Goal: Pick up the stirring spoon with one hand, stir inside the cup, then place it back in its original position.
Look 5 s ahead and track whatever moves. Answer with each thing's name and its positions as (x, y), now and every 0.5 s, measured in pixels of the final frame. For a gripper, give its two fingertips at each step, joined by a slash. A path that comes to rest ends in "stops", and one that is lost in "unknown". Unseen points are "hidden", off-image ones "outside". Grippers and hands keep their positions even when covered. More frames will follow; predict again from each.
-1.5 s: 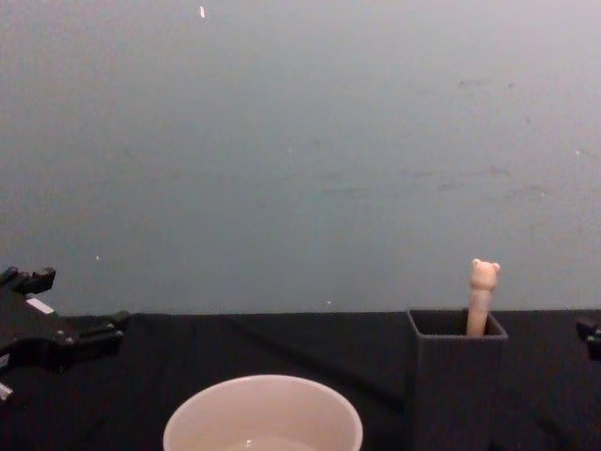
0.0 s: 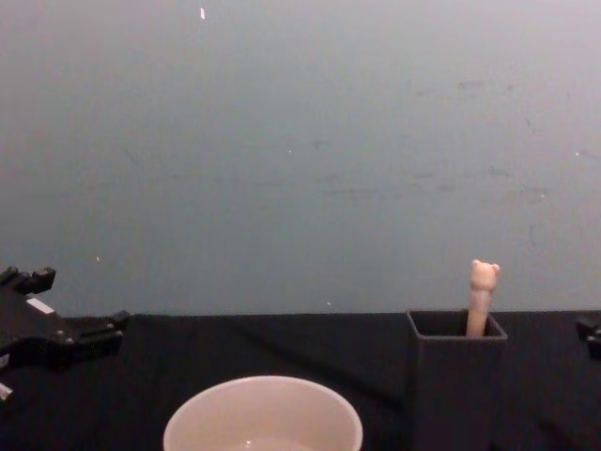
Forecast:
metal spoon with bear-shaped handle: (471, 361) (471, 361) (471, 361) (471, 361) (471, 361) (471, 361) (471, 361) (471, 361) (471, 361) (475, 360) (480, 351)
robot's right gripper: (587, 327)/outside outside (596, 332)/outside (525, 327)/(581, 293) (482, 296)/(536, 271) (463, 296)/(516, 275) (456, 298)/(509, 279) (456, 299)/(508, 280) (459, 296)/(504, 280) (472, 291)/(494, 284) (479, 290)/(491, 286)

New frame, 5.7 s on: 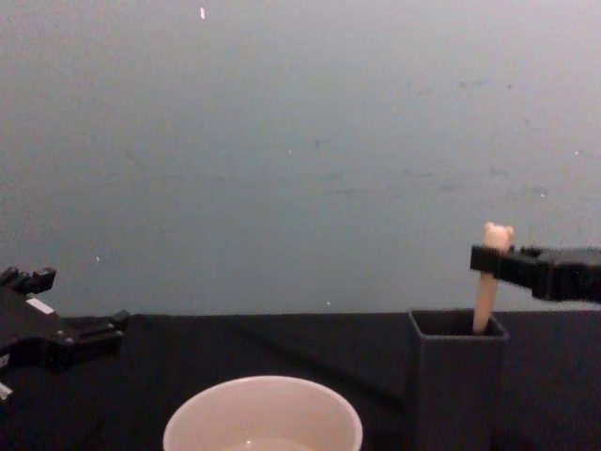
metal spoon with bear-shaped handle: (480, 328) (482, 233) (423, 216) (368, 248) (323, 339) (284, 376) (247, 368) (272, 360) (299, 361) (269, 376) (238, 391)
robot's right gripper: (480, 261)/(491, 258) (494, 155)/(505, 156) (457, 92)/(468, 97) (371, 162)/(383, 163) (323, 263)/(334, 256) (260, 322)/(273, 311) (209, 309)/(224, 299) (255, 279)/(270, 273) (314, 298)/(327, 291) (278, 328)/(292, 320) (232, 319)/(247, 312)

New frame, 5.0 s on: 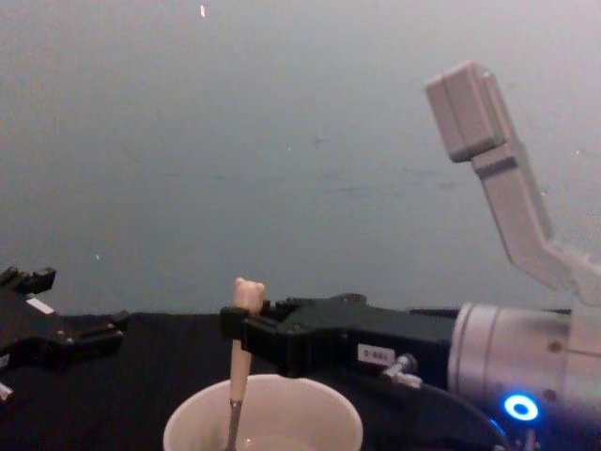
metal spoon with bear-shaped handle: (238, 391) (285, 353) (325, 369) (279, 388) (258, 387) (276, 357) (315, 366) (271, 382) (259, 388) (294, 379) (316, 361)
robot's right gripper: (232, 319)/(247, 312) (272, 284)/(286, 279) (315, 299)/(328, 293) (271, 331)/(285, 323) (231, 315)/(246, 308) (265, 288)/(280, 283) (304, 298)/(318, 292) (264, 328)/(278, 321) (229, 304)/(244, 299) (280, 282)/(294, 278) (302, 309)/(315, 305)

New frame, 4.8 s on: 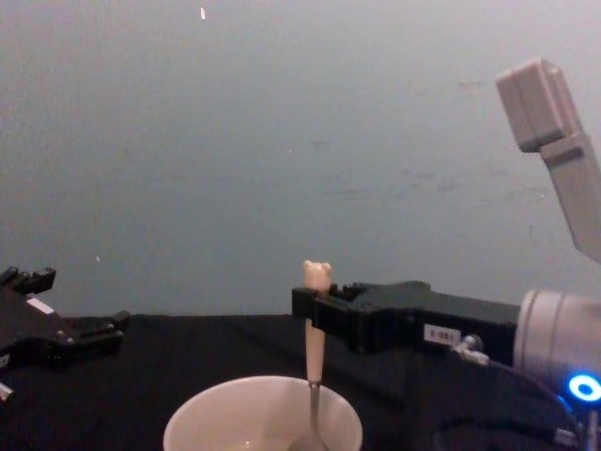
metal spoon with bear-shaped handle: (315, 373) (319, 344) (345, 300) (405, 234) (460, 187) (466, 235) (460, 298) (458, 329) (459, 342) (459, 348) (460, 351)
robot's right gripper: (302, 301)/(315, 296) (301, 291)/(315, 288) (337, 207)/(350, 209) (416, 114)/(427, 121) (477, 113)/(488, 119) (475, 161)/(486, 165) (462, 226)/(474, 228) (461, 258)/(473, 259) (463, 277)/(474, 277) stops

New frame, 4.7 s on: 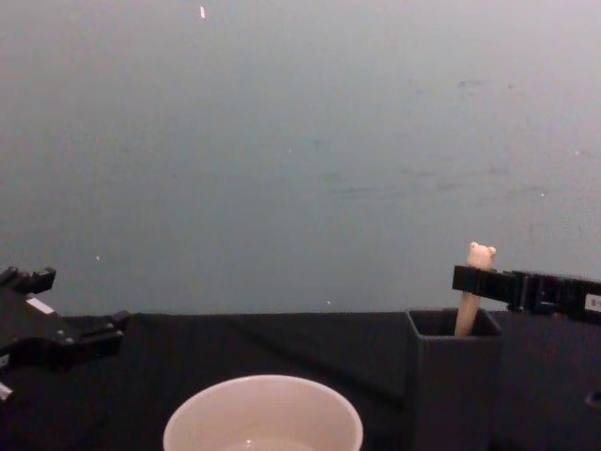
metal spoon with bear-shaped handle: (459, 348) (461, 353) (462, 359) stops
robot's right gripper: (463, 278)/(475, 279) (454, 277)/(478, 277) (441, 277)/(490, 278) (446, 238)/(504, 242) (527, 187)/outside (547, 327)/outside (546, 337)/outside stops

